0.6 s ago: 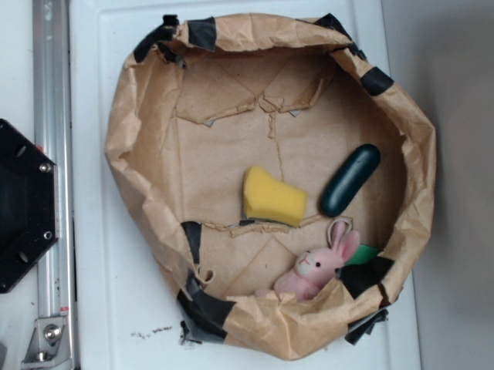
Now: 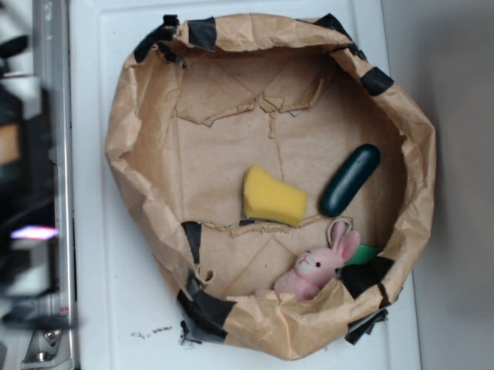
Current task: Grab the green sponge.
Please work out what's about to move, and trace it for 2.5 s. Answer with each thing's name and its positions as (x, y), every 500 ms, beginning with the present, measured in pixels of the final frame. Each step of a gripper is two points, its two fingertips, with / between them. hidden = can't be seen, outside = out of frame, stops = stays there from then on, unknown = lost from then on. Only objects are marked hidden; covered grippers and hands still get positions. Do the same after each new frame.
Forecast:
black robot gripper: outside (241, 116)/(309, 123) (252, 190)/(309, 202) (256, 180)/(310, 191) (261, 170)/(311, 179) (265, 160)/(312, 168)

